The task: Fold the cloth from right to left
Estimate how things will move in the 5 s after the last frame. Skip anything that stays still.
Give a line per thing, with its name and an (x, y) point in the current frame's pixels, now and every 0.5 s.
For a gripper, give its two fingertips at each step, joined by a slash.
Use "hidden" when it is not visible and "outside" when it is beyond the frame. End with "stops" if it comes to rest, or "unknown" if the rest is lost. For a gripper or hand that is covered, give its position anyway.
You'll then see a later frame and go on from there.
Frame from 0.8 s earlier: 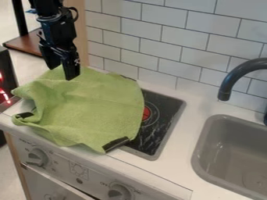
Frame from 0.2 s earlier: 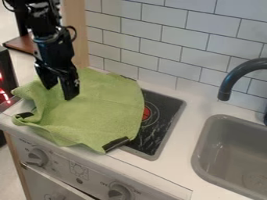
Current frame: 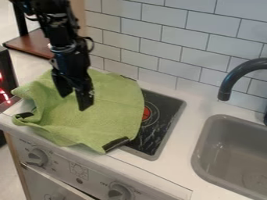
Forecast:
green cloth: (83, 106) (83, 106) (83, 106) (84, 107) (84, 107) (84, 108) (81, 104) (77, 99) stops
black robot gripper: (66, 96)/(86, 109) (97, 106)/(115, 123) (113, 121)/(132, 139) (117, 130)/(134, 144) (122, 139)/(135, 149) (125, 149)/(134, 154) (126, 136)/(132, 139) (103, 85)/(109, 88) (89, 80)/(94, 81) (83, 86)/(88, 87) (76, 86)/(91, 94)

